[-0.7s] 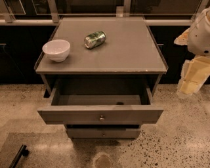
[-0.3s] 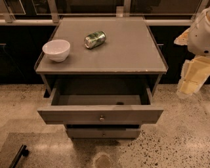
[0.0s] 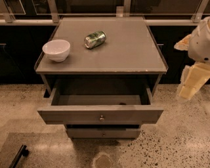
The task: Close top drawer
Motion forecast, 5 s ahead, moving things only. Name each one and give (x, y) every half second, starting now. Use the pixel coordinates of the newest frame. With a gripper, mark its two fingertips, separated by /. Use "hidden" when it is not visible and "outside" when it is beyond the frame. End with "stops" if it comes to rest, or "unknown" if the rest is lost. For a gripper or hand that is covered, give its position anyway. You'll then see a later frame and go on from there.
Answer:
gray drawer with metal knob: (101, 101) (101, 101) (101, 101) (101, 101) (101, 101) (101, 101) (101, 101) (101, 100) (101, 96) (101, 93) (101, 91)
white gripper with yellow fingers: (175, 47)/(180, 100) (159, 82)/(162, 129) (144, 107)/(144, 146) (133, 124)/(130, 149) (129, 133)/(128, 139) (128, 131)/(128, 134) (127, 123)/(127, 125) (127, 116)/(126, 118) (127, 112)/(127, 114) (127, 106)/(126, 108) (125, 101)/(125, 103)

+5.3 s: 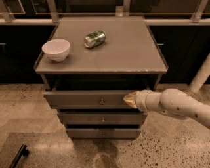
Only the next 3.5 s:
white gripper with yellow fingers: (124, 97)/(124, 99) (125, 94)/(125, 96) (130, 97)/(129, 99) (137, 102)/(136, 104) (140, 106)/(140, 108) (141, 107)/(141, 109) (147, 102)/(137, 115) (154, 97)/(133, 121)

